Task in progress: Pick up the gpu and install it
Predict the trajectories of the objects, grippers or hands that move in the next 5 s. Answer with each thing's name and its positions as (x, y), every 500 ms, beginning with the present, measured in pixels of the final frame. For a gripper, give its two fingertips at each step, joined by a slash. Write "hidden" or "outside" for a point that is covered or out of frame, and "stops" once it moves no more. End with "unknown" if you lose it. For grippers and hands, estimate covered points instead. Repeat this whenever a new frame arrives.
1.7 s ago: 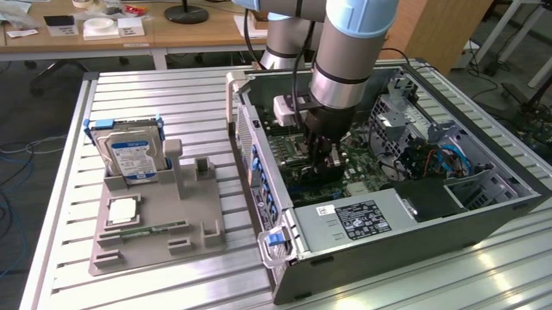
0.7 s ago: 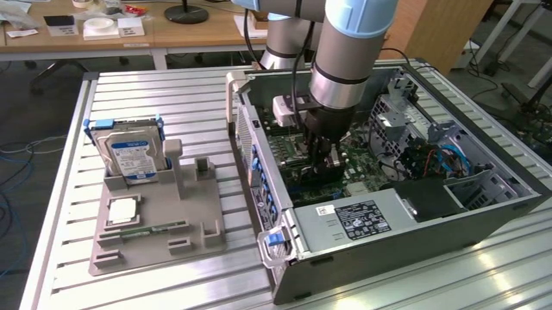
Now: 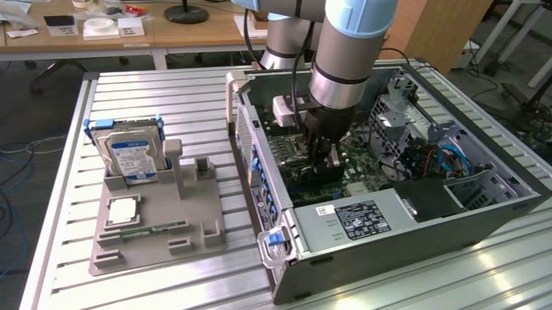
gripper: (310, 169)/(312, 175) (308, 166)/(314, 178) (308, 163)/(315, 180) (307, 162)/(315, 181) (307, 162)/(315, 181) (307, 161)/(316, 180) (308, 158)/(317, 177) (309, 155)/(318, 175) stops

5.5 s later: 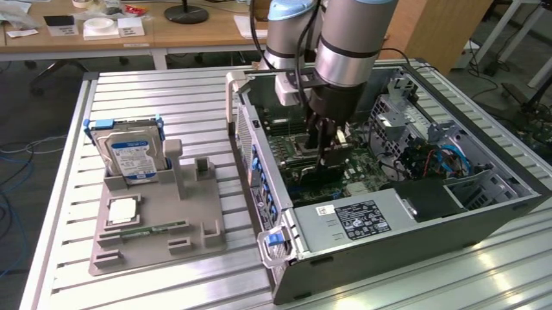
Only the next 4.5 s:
gripper: (311, 149)/(320, 168) (312, 145)/(321, 164) (313, 141)/(322, 161) stops

